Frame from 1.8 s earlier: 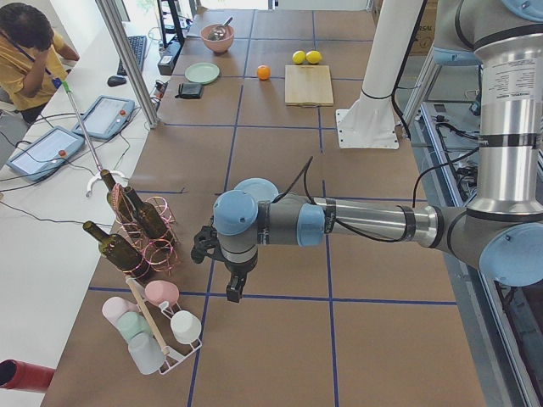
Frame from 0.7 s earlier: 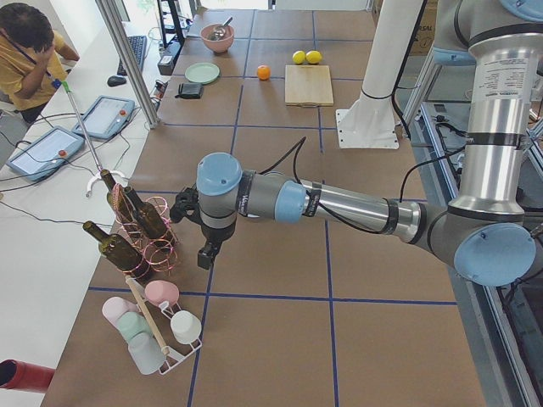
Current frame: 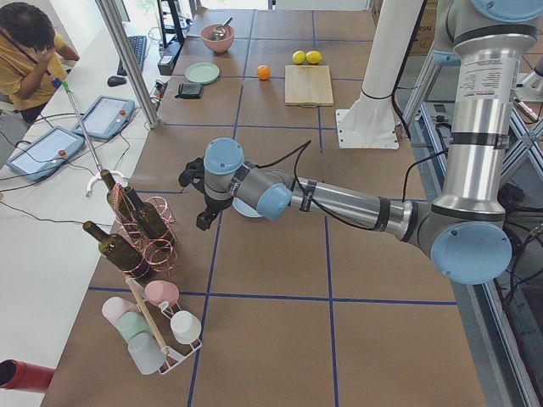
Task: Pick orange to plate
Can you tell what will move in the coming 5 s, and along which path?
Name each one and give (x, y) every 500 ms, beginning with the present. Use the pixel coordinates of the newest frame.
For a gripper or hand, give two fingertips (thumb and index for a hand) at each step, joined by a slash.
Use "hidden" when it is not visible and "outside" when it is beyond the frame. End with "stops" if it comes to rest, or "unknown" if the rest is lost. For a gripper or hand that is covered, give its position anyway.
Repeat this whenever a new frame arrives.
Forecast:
light blue plate: (255, 198) (255, 198) (255, 197) (255, 196) (255, 194) (255, 175) (254, 152) (254, 129) (254, 123) stops
robot's left gripper: (211, 223)/(228, 202) (236, 220)/(243, 198) (252, 222)/(255, 201) (254, 225)/(256, 207) (253, 214)/(254, 213) (252, 196)/(252, 196) (244, 155)/(244, 155) (258, 137)/(258, 136) (260, 137)/(260, 136) (263, 137)/(262, 125) (240, 148)/(246, 132)

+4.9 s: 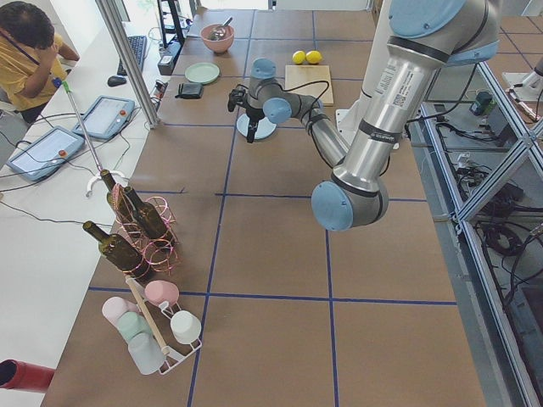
orange: hidden (263, 72) (263, 72) (263, 72) (263, 72) (263, 72) (263, 72) (261, 74) (259, 76) (257, 83) (255, 100)
robot's left gripper: (250, 143)/(254, 126) (212, 184)/(226, 168) (219, 259)/(235, 234) (241, 288)/(253, 259) (244, 293)/(255, 264) stops
robot's right gripper: (275, 14)/(273, 9) (274, 18)/(272, 12) (267, 26)/(265, 20) (261, 45)/(260, 38) (258, 67)/(256, 58) (260, 76)/(257, 67) (263, 80)/(260, 71) (265, 84)/(262, 74) (265, 86)/(262, 78) (257, 92)/(256, 85) (249, 114)/(250, 105)

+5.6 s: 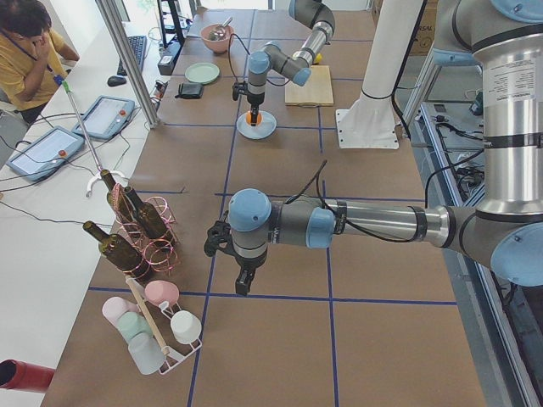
human hand on the left: (37, 38)/(43, 32) (46, 42)/(52, 38) (55, 46)/(62, 44) (60, 51)/(67, 51) (62, 57)/(70, 57) (63, 57)/(70, 58) (64, 58)/(71, 59) (64, 58)/(72, 60) (58, 50)/(65, 50) (53, 42)/(59, 40) (47, 33)/(52, 30)
robot's right gripper: (253, 129)/(254, 119) (254, 131)/(255, 121) (254, 132)/(256, 119) (245, 116)/(248, 105) (241, 66)/(241, 56) (247, 30)/(243, 23) (268, 13)/(264, 7) (285, 13)/(282, 7) stops

